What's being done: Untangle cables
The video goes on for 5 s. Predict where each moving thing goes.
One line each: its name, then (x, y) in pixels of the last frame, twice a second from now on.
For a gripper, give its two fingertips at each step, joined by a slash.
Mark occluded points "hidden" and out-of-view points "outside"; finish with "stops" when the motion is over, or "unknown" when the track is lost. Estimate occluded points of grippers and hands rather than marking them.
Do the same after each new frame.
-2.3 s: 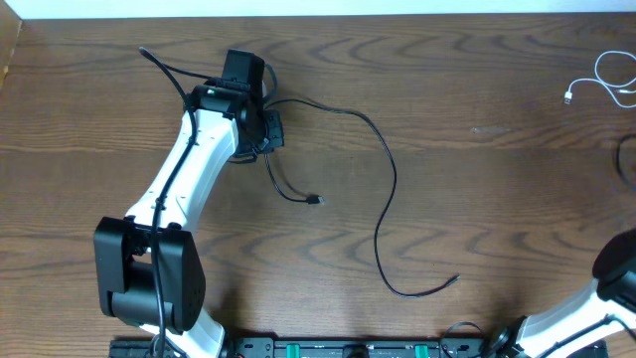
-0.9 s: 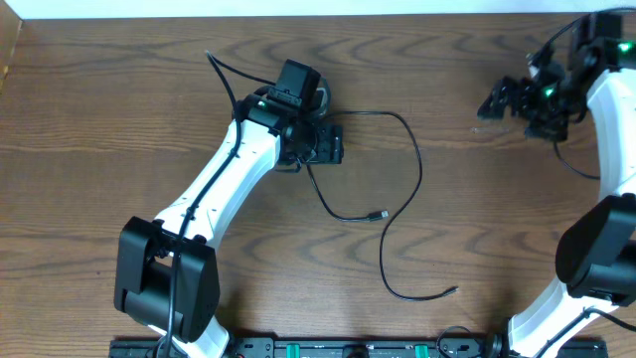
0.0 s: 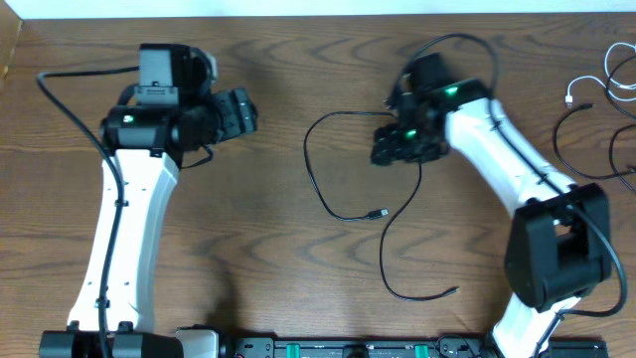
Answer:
robot's left gripper: (214, 124)/(254, 112) (207, 131)/(247, 117) (208, 133)/(247, 119) (208, 135)/(247, 121) stops
robot's right gripper: (373, 159)/(403, 157) (353, 192)/(383, 202) (364, 208)/(394, 223) (368, 215)/(376, 221) (372, 194)/(373, 195) (402, 149)/(402, 149) (434, 119)/(434, 119) (404, 153)/(411, 153) (398, 171)/(416, 171) (369, 177)/(406, 184) (368, 189)/(393, 206)

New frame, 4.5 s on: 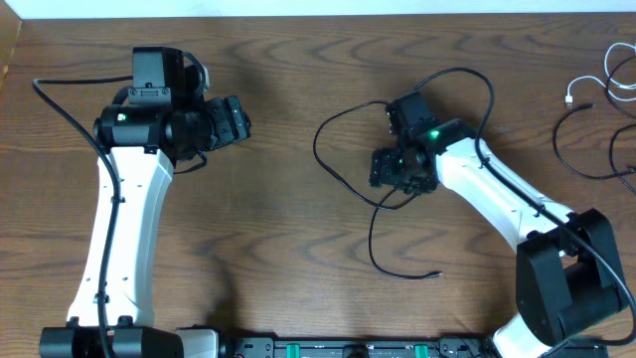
robot's right gripper: (371, 177)/(405, 184) (367, 186)/(394, 203) (368, 191)/(388, 209) (370, 192)/(389, 210) (380, 205)/(380, 205) (392, 192)/(394, 194) (398, 177)/(417, 183) (386, 182)/(409, 184) (396, 187)/(418, 187) (413, 192)/(432, 193) (392, 186)/(413, 186)

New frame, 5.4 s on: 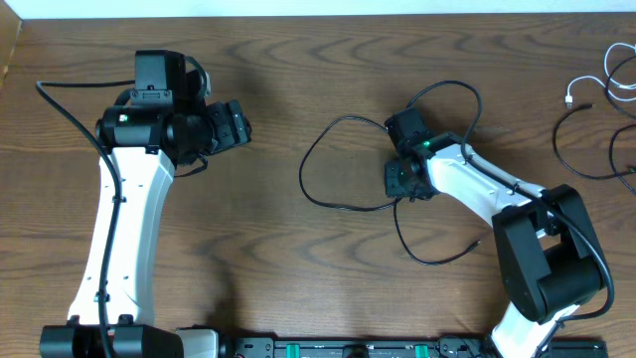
long black USB cable: (378, 189) (386, 196) (440, 155) (547, 104) (556, 112) stops
robot's right gripper: (392, 188)/(412, 188) (408, 196)/(408, 196) (455, 97)/(455, 97) (604, 47)/(604, 47) (631, 56)/outside (555, 70)/(598, 88) (545, 114)/(607, 123) (540, 134)/(600, 144) (530, 135)/(591, 141) (455, 134)/(514, 106) (451, 184)/(510, 158)

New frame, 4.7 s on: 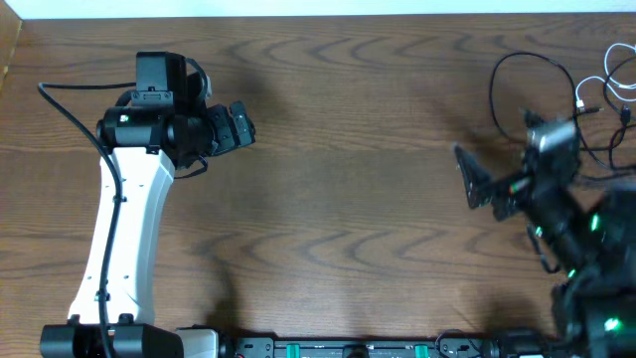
robot's left gripper: (206, 145)/(252, 129) (206, 145)/(252, 129) (206, 145)/(252, 129) (206, 145)/(252, 129) (206, 145)/(252, 129) (206, 145)/(252, 129) (198, 162)/(246, 146) (165, 221)/(215, 202) (163, 204)/(211, 190) (170, 209)/(216, 197) (170, 209)/(216, 197)
robot's right gripper: (457, 150)/(519, 119) (451, 198)/(508, 177) (449, 210)/(503, 194) stops

